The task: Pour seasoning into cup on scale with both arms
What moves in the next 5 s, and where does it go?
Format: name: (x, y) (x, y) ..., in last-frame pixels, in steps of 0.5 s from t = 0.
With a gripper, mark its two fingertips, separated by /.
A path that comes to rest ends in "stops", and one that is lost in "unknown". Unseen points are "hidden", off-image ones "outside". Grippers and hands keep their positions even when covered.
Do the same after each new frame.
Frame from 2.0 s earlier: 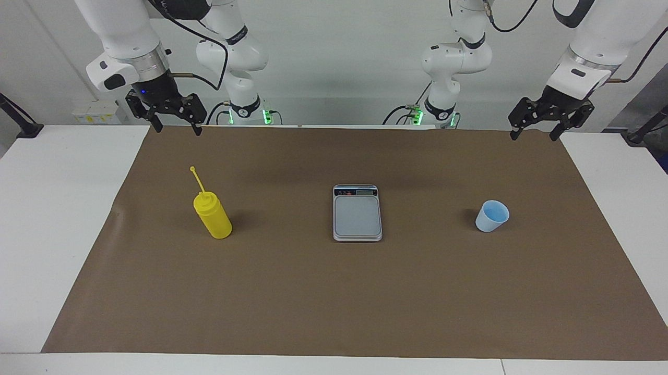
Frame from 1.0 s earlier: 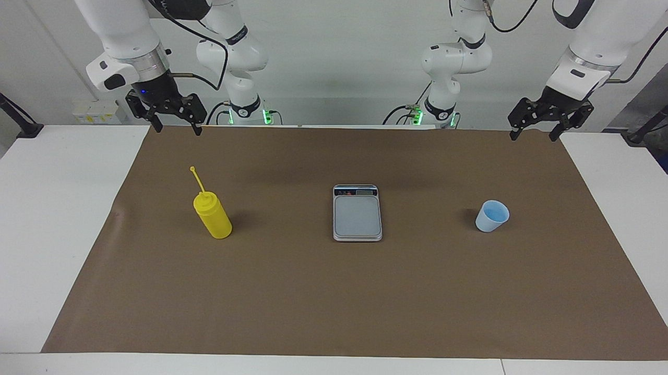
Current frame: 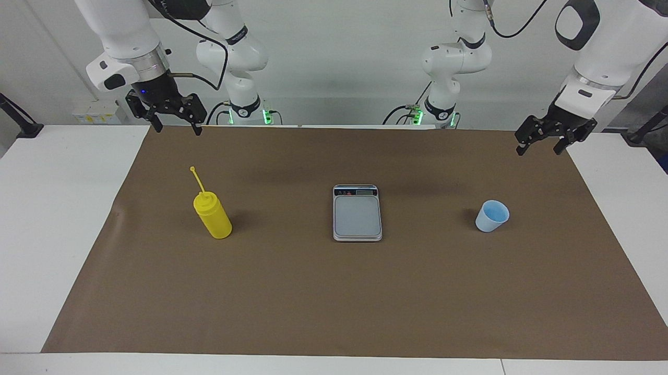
light blue cup: (492, 216) (492, 216) (492, 216) (492, 216) (492, 216) (494, 213) (503, 206) (457, 200) (414, 197) (379, 199) (363, 201)
robot's left gripper: (524, 172)/(556, 169) (515, 203)/(543, 198) (502, 208)/(527, 203) (494, 212)/(518, 207) (495, 213)/(511, 210) (507, 209)/(507, 209) (514, 200)/(515, 200) (471, 199)/(472, 199) (428, 192)/(429, 192) (391, 192)/(392, 192) (371, 196)/(372, 196)

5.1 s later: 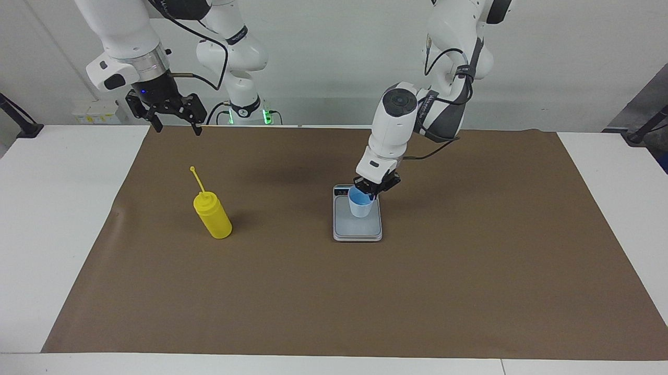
robot's left gripper: (371, 197)/(372, 197) (370, 199)/(371, 199) (368, 200)/(369, 200) (361, 201)/(377, 198) (387, 197)/(416, 192) (440, 185)/(472, 183) (494, 168)/(528, 170) (529, 149)/(566, 151) (524, 147)/(561, 149) (513, 146)/(550, 147) (516, 144)/(553, 144)
robot's right gripper: (161, 129)/(197, 132) (161, 129)/(197, 132) (161, 129)/(197, 132) (160, 129)/(197, 132) (160, 129)/(197, 132) (162, 129)/(198, 132) (163, 134)/(201, 133) (155, 153)/(191, 142) (160, 169)/(191, 153) (170, 185)/(197, 165) (173, 199)/(198, 178)

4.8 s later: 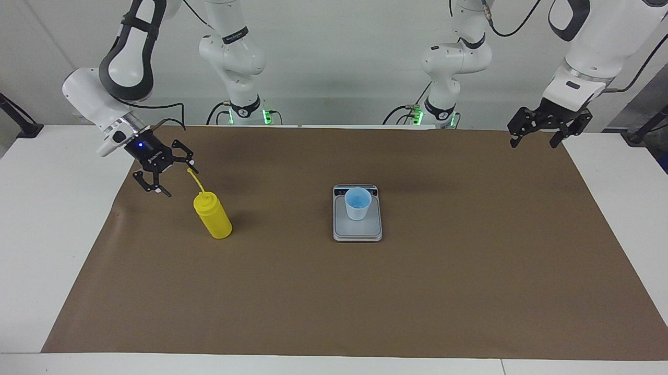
yellow squeeze bottle: (212, 214) (211, 215) (211, 215) (214, 214) (216, 214) (216, 214) (217, 216) (216, 218) (216, 217) (229, 212) (249, 203)
robot's right gripper: (172, 197)/(197, 176) (178, 204)/(201, 182) (187, 214)/(209, 191) (206, 224)/(225, 201) (209, 228)/(228, 205) (205, 231)/(226, 209) (216, 231)/(231, 215) (215, 233)/(229, 218) (214, 233)/(229, 217) (230, 229)/(245, 212) (254, 215)/(268, 198)

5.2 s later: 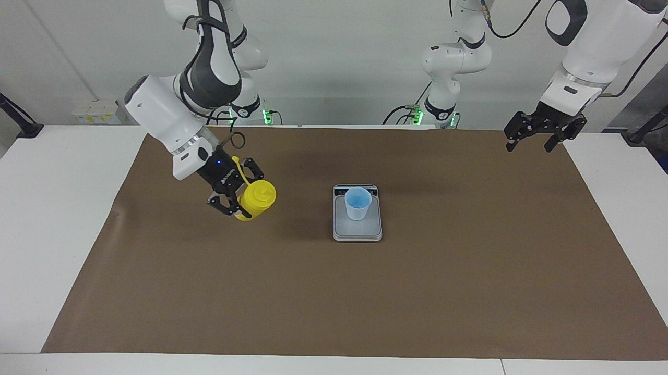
yellow squeeze bottle: (256, 199) (289, 195) (312, 201) (319, 207) (317, 209) (318, 212) (318, 216) (318, 216) (318, 216) (318, 216) (315, 204)
robot's right gripper: (270, 211)/(283, 194) (288, 207)/(300, 193) (304, 220)/(312, 207) (312, 220)/(313, 209) (317, 222)/(311, 213) (320, 227)/(309, 218) (321, 227)/(309, 218) (321, 227)/(309, 218) (322, 227)/(310, 218) (323, 227)/(311, 218) (317, 219)/(309, 210)

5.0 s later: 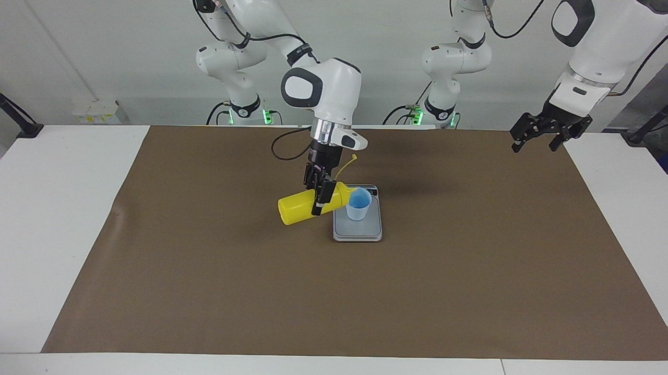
yellow squeeze bottle: (314, 203) (306, 191) (279, 188) (233, 194) (220, 201) (217, 215) (213, 220) (211, 224) stops
robot's right gripper: (316, 217)/(308, 208) (292, 201)/(292, 189) (261, 206)/(268, 191) (232, 210)/(242, 193) (218, 220)/(229, 202) (219, 231)/(230, 214) (213, 239)/(225, 223) (211, 238)/(223, 221) (201, 241)/(219, 216) (199, 235)/(215, 211) (178, 228)/(194, 203)

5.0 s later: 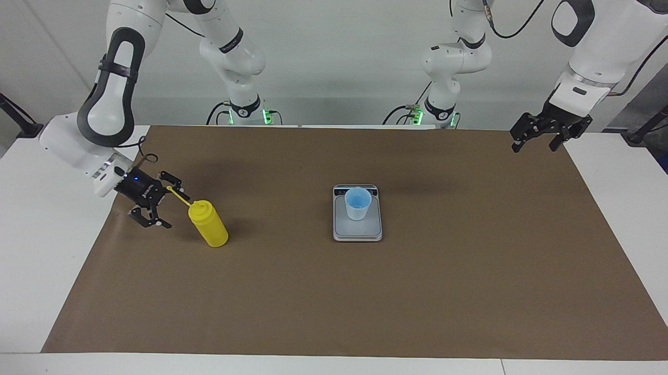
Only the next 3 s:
robot's right gripper: (175, 227)/(191, 202) (160, 215)/(182, 189) (168, 196)/(197, 175) (180, 179)/(214, 168) (178, 161)/(217, 156) (181, 141)/(220, 140) (175, 132)/(215, 132)

